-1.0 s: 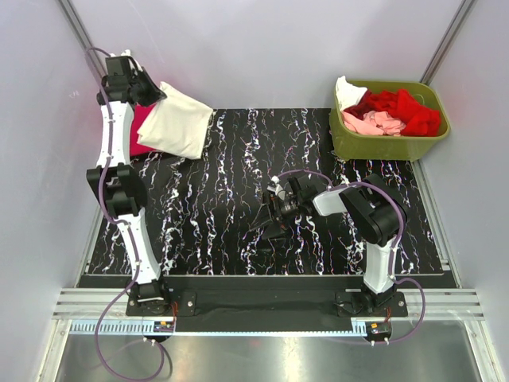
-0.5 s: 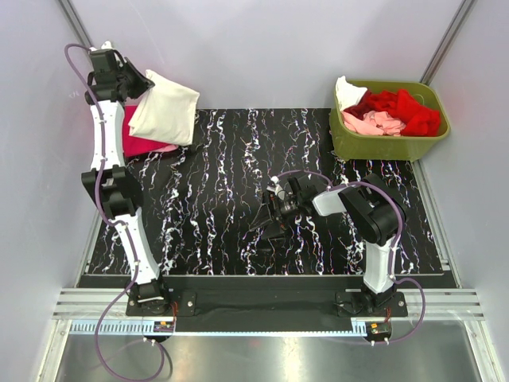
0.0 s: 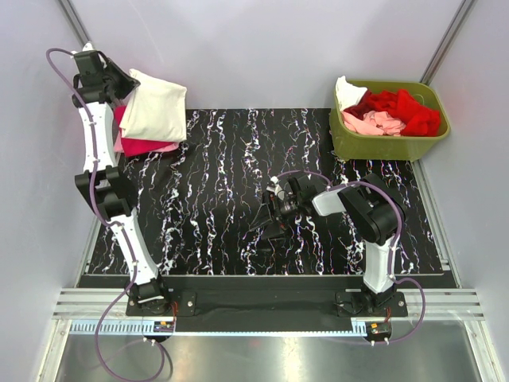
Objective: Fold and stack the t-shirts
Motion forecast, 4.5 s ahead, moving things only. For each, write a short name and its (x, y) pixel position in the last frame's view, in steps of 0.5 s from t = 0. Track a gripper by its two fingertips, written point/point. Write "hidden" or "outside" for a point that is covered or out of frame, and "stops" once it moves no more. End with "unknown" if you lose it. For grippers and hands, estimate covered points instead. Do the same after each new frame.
folded cream t-shirt: (155, 108) (156, 107) (151, 120) (150, 125) stops
robot's left gripper: (137, 82)/(138, 82) (138, 78)/(138, 78) (125, 102)/(125, 102) (112, 114)/(125, 97) (95, 107)/(118, 94) (118, 101)/(140, 91) (111, 127)/(128, 112) (119, 132)/(136, 116) (107, 113)/(130, 93) (167, 200)/(190, 190)

